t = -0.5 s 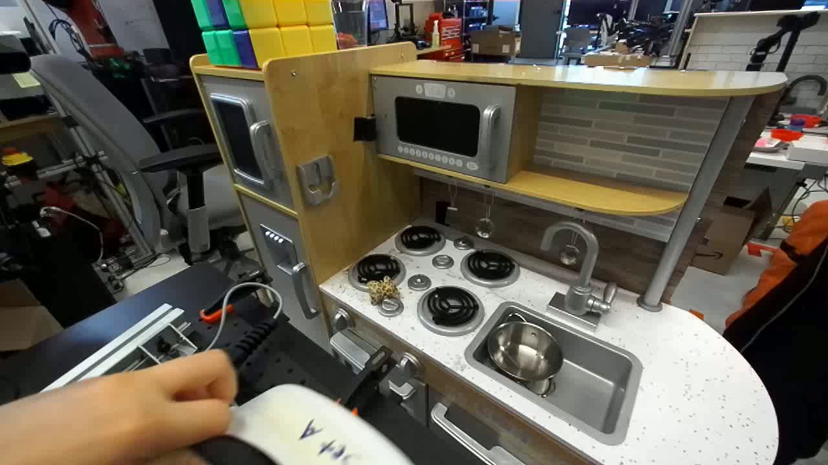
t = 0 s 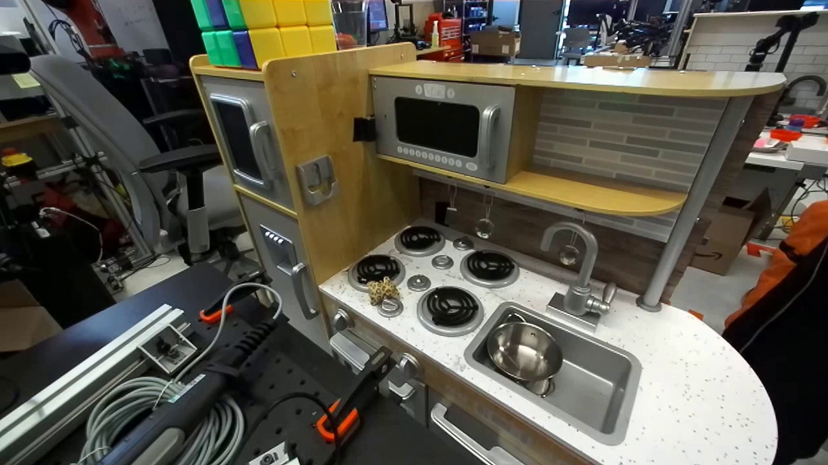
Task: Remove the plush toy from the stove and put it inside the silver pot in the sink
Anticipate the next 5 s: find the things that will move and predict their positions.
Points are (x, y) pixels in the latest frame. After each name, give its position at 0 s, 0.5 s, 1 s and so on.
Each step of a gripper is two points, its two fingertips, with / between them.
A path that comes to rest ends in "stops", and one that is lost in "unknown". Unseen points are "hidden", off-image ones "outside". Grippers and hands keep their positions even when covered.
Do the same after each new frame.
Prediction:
gripper: outside outside (299, 5)/(275, 7) (385, 105)/(351, 102) (389, 110)/(356, 107) (376, 183)/(346, 174) (379, 226)/(350, 214) (381, 239)/(353, 228) (382, 271)/(358, 254) (405, 296)/(385, 275) (396, 297)/(379, 277)

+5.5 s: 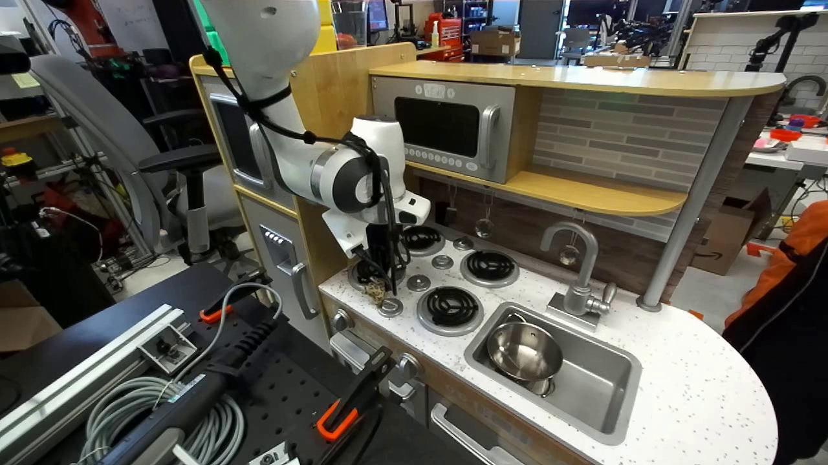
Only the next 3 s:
leopard plush toy: (376, 289) (402, 295) (448, 305) (498, 326) (521, 337) (512, 347) (503, 358)
gripper: (390, 289)/(384, 281) (414, 289)/(413, 287) (458, 299)/(458, 296) (518, 329)/(518, 325) (544, 336)/(544, 333) (533, 326)/(535, 308) (514, 317)/(511, 281)

